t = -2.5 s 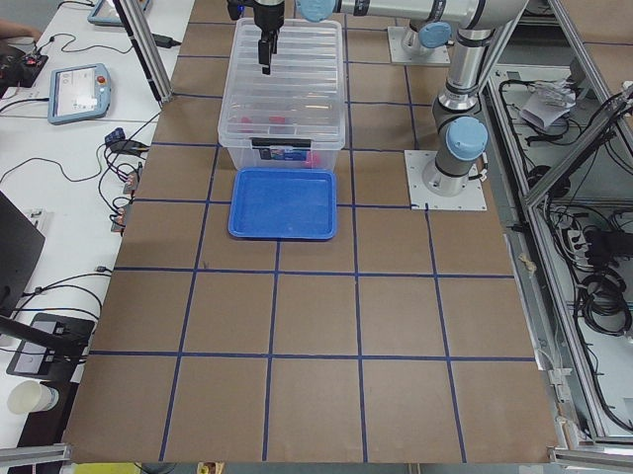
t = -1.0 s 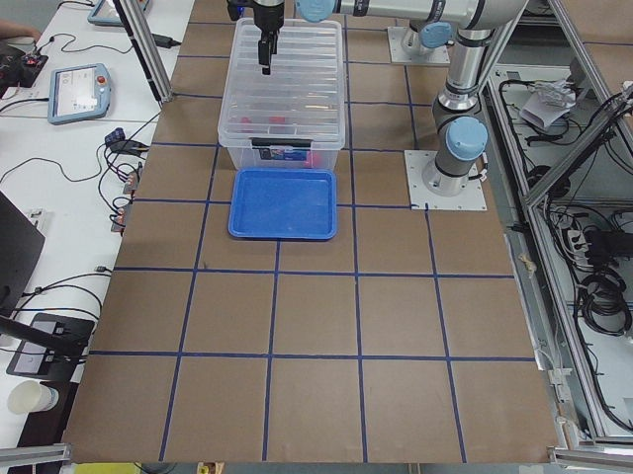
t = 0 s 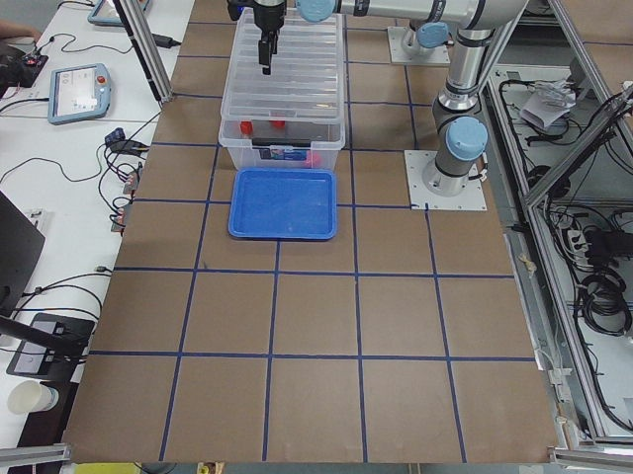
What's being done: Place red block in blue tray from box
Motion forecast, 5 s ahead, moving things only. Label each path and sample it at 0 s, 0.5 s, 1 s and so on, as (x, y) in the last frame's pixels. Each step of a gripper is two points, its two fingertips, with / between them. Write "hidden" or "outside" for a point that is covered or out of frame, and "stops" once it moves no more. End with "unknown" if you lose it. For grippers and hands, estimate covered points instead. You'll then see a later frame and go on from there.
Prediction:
clear plastic box lid: (287, 58) (288, 50) (289, 41) stops
robot's left gripper: (267, 76)/(273, 56) (268, 77)/(274, 57) (269, 77)/(274, 58) (271, 82)/(276, 63) (270, 96)/(274, 74) (266, 114)/(267, 92) (269, 127)/(266, 106) (272, 141)/(269, 121) (275, 147)/(271, 128) (279, 156)/(275, 137) (283, 159)/(279, 141)
robot's right gripper: (282, 13)/outside (286, 1)/outside outside outside outside outside stops

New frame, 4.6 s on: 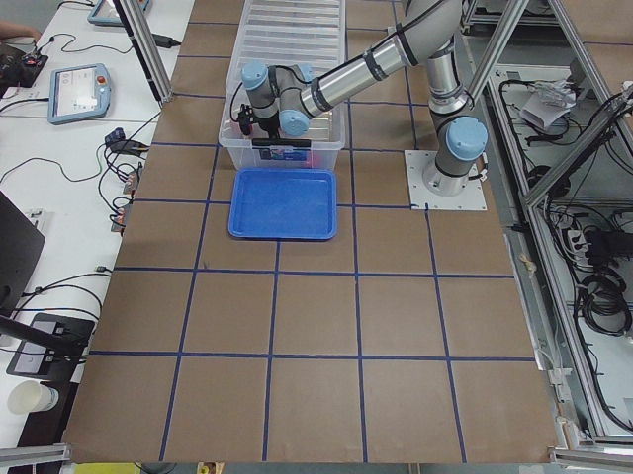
clear plastic box lid: (290, 39) (290, 39) (290, 39) (290, 39) (290, 39) (290, 39) (290, 39) (290, 39) (290, 39) (289, 42) (288, 54)
red block: hidden hidden hidden hidden (257, 125) (260, 154) (262, 183) (266, 203) (270, 207) stops
robot's left gripper: (280, 157)/(276, 138) (283, 159)/(279, 142) (281, 153)/(279, 146) (268, 139)/(267, 132) (258, 120)/(258, 112) (250, 157)/(253, 148) (255, 195)/(259, 186) (270, 211)/(273, 202) (268, 190)/(272, 166) (263, 116)/(268, 95) (279, 79)/(280, 61)
robot's right gripper: outside outside outside outside outside outside outside outside outside outside (291, 8)/outside

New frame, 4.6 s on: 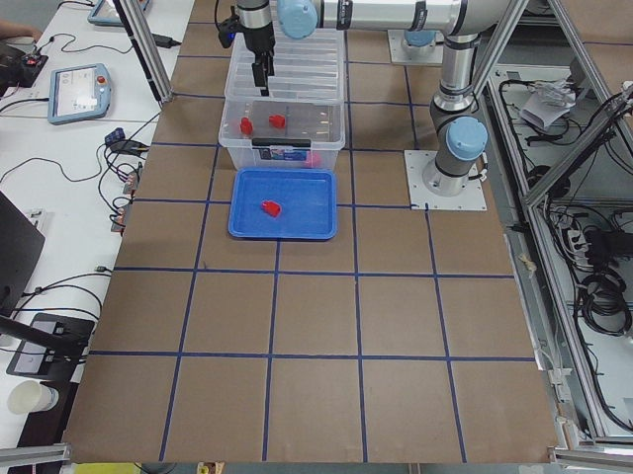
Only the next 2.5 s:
clear plastic box lid: (289, 43) (288, 58) (286, 72) (286, 76) stops
robot's left gripper: (265, 100)/(270, 81) (280, 79)/(282, 61) stops
robot's right gripper: outside (290, 12)/outside (288, 17)/(288, 3) outside outside outside

